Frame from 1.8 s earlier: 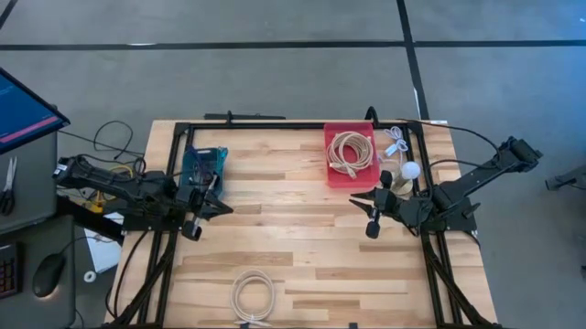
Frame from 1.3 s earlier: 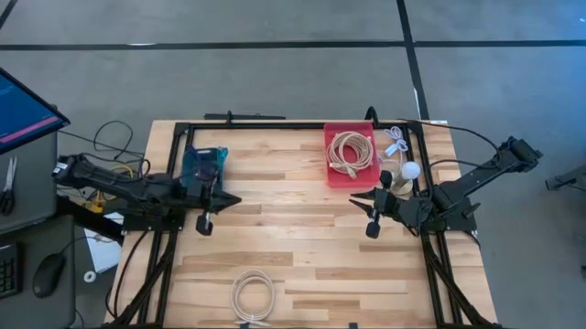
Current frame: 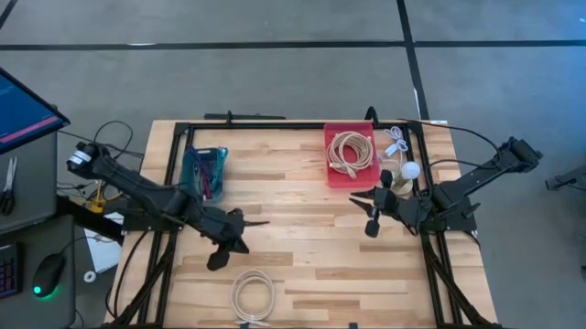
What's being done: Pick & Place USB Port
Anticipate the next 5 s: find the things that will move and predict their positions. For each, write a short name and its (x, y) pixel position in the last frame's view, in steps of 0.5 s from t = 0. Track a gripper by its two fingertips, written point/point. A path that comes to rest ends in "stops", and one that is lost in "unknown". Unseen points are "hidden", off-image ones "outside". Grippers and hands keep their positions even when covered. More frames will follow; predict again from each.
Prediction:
coiled beige USB cable: (253, 298) (253, 298) (253, 298) (253, 298) (253, 298) (256, 294) (260, 290) (272, 258) (284, 206) (290, 185) (294, 185)
robot's left gripper: (249, 251)/(249, 252) (247, 262)/(247, 262) (247, 261)/(247, 263) (248, 262)/(247, 270) (248, 267)/(247, 275) (251, 272)/(251, 278) (253, 273)/(253, 274) (263, 236)/(263, 237) (266, 187)/(266, 187) (271, 159)/(272, 160) (280, 163)/(280, 164)
robot's right gripper: (350, 199)/(351, 195) (350, 194)/(351, 191) (350, 194)/(351, 191) (350, 195)/(351, 191) (350, 195)/(351, 191) (350, 195)/(351, 191) (350, 195)/(351, 191) (349, 195)/(351, 191) (349, 194)/(351, 191) (348, 187)/(349, 184) (327, 185)/(329, 181)

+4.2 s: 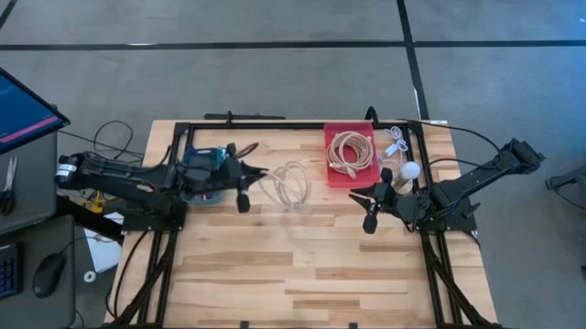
coiled beige USB cable: (287, 185) (291, 185) (295, 185) (298, 185) (297, 180) (305, 176) (340, 156) (349, 152) (348, 152) stops
robot's left gripper: (268, 172)/(268, 173) (276, 159)/(276, 160) (280, 165)/(281, 165) (281, 166)/(281, 166) (281, 165)/(281, 166) (280, 165)/(281, 170) (278, 167)/(280, 177) (276, 170)/(278, 179) stops
robot's right gripper: (349, 194)/(351, 191) (340, 184)/(342, 181) (322, 188)/(324, 182) (317, 191)/(318, 183) (311, 186)/(312, 184) (317, 184)/(317, 183) (347, 162)/(347, 162) (357, 156)/(357, 155) (352, 160)/(352, 160) (342, 165)/(347, 160) (330, 170)/(334, 163)

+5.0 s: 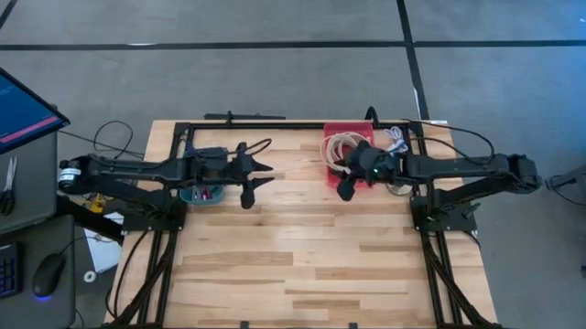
robot's left gripper: (274, 169)/(275, 178) (241, 182)/(240, 192) (220, 191)/(218, 201) (220, 187)/(219, 196) (211, 189)/(210, 192) (219, 193)/(218, 196) (218, 193)/(218, 196) (221, 195)/(221, 198) (227, 195)/(227, 197) stops
robot's right gripper: (330, 170)/(334, 163) (343, 186)/(343, 182) (354, 194)/(354, 190) (363, 192)/(364, 188) (371, 191)/(371, 187) (372, 193)/(372, 189) (376, 190)/(376, 186) (376, 195)/(376, 191) (375, 199)/(375, 196) stops

